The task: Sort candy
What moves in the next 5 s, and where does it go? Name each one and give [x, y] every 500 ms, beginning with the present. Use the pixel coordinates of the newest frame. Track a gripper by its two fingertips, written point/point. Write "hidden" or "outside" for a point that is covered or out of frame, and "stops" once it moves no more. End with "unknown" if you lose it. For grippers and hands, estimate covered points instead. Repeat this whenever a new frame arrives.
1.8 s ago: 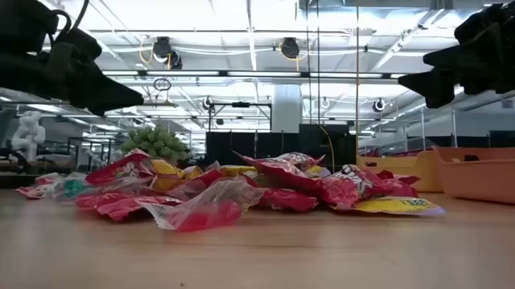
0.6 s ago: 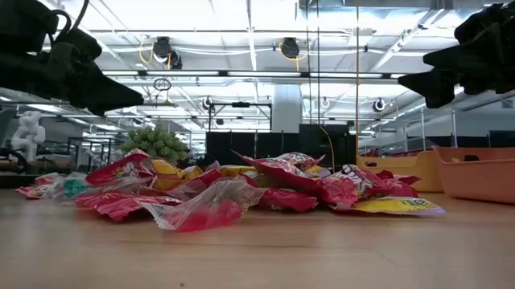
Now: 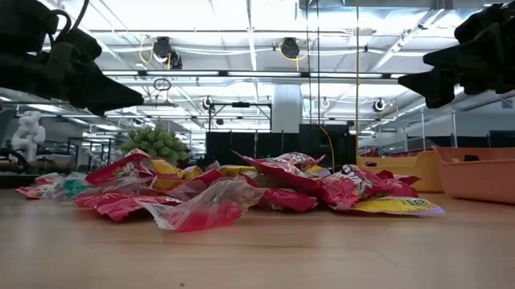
yellow plastic bin: [406, 171] [406, 171] [406, 171] [406, 171] [406, 171] [406, 171] [406, 171] [406, 171] [405, 170] [395, 168] [377, 167]
robot's right gripper: [422, 62]/[398, 82] [409, 49]/[395, 80] [399, 41]/[400, 71] [389, 35]/[400, 58] [387, 83]/[411, 81] [397, 125]/[415, 122] [395, 145]/[412, 141] [404, 160]/[420, 152] [417, 169]/[427, 163] [414, 158]/[414, 158] [380, 154]/[380, 154]

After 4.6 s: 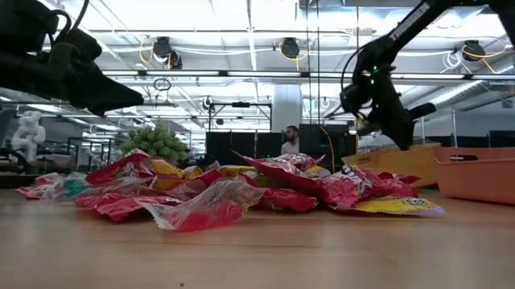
yellow plastic bin: [394, 167] [373, 167] [352, 168] [331, 168] stops
orange plastic bin: [483, 174] [482, 174] [481, 174] [480, 174] [480, 174] [480, 174] [480, 174] [480, 174] [477, 168] [457, 111] [372, 88]
robot's right gripper: [408, 154]/[408, 154] [367, 157]/[367, 157] [353, 162]/[353, 162] [350, 162]/[352, 162] [357, 142]/[364, 143] [414, 96]/[428, 95] [461, 120]/[465, 121] [453, 146]/[448, 148] [460, 161]/[460, 162] [420, 98]/[420, 98] [388, 70]/[388, 70]

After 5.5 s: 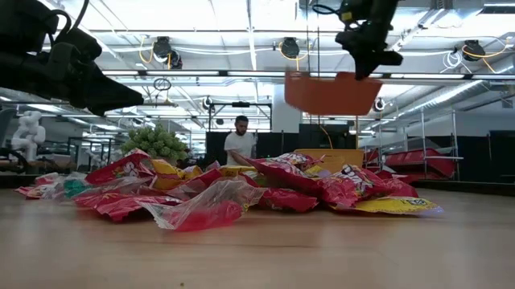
orange plastic bin: [332, 94] [351, 99] [374, 103] [422, 127] [413, 153] [408, 165] [407, 170] stops
robot's right gripper: [358, 85]/[358, 85] [362, 80]/[362, 80] [386, 79]/[386, 79] [410, 107]/[410, 107] [385, 131]/[385, 131] [374, 152]/[374, 152] [372, 158]/[371, 158] [376, 156]/[374, 154] [372, 119]/[374, 118] [284, 46]/[287, 54] [193, 45]/[197, 58]

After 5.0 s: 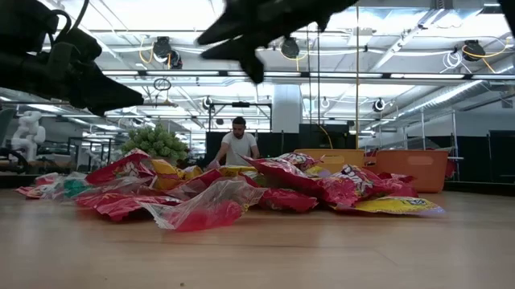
grey-green plastic bin: hidden hidden hidden hidden [2, 140] [28, 120] [249, 2] [241, 56] [233, 110] [230, 156] [237, 165]
robot's right gripper: [193, 45]/[197, 58] [121, 19]/[133, 63] [77, 0]/[104, 40] outside/[41, 101] outside/[44, 140] [45, 97]/[47, 98] outside [265, 70]/[265, 70] [251, 141]/[251, 141] [254, 162]/[255, 162] [255, 159]/[261, 159]

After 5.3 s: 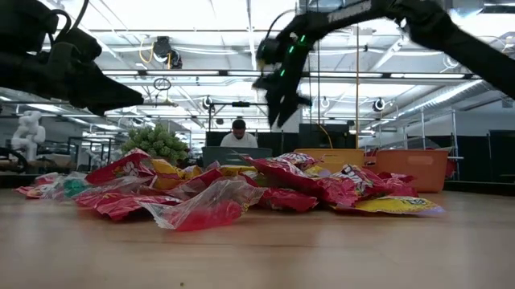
robot's left gripper: [143, 105]/[141, 101] [145, 77]/[141, 71] [146, 63]/[142, 54] [156, 61]/[157, 54] [203, 14]/[206, 3] [193, 36]/[208, 8] [191, 48]/[207, 16] [125, 125]/[148, 118] [89, 160]/[116, 163] [79, 180]/[110, 183] [84, 186]/[94, 187]
robot's right gripper: [271, 122]/[279, 124] [300, 22]/[309, 28] [325, 4]/[337, 10] [306, 79]/[317, 95] [413, 89]/[415, 101] [484, 106]/[481, 116] [498, 134]/[497, 140] [447, 113]/[450, 121] [445, 110]/[449, 119] [442, 106]/[446, 115] [438, 99]/[442, 108]

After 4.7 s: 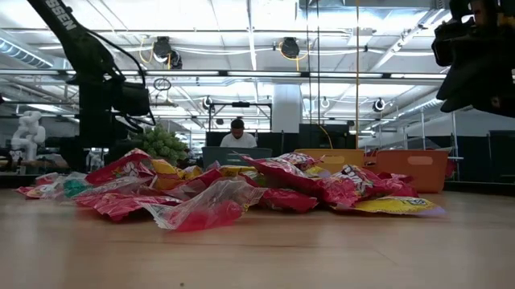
grey-green plastic bin: [237, 165] [237, 165] [237, 165] [237, 165] [237, 165] [237, 165] [237, 165] [237, 165] [238, 159] [240, 148] [242, 138]
small red wrapped candy: hidden hidden [113, 139] [224, 97] hidden hidden hidden hidden hidden hidden hidden
robot's left gripper: [81, 184]/[107, 186] [81, 186]/[83, 187] [113, 143]/[114, 143] [224, 104]/[225, 104] [241, 126]/[248, 123] [241, 106]/[242, 106] [254, 117]/[249, 122] [270, 145]/[262, 148] [266, 169]/[257, 172] [258, 176]/[258, 176] [259, 128]/[259, 129]
robot's right gripper: [439, 101]/[443, 110] [438, 99]/[442, 109] [439, 99]/[442, 109] [438, 99]/[441, 108] [431, 87]/[434, 98] [431, 87]/[434, 98] [429, 94]/[432, 104] [422, 96]/[427, 107] [425, 93]/[429, 104] stops

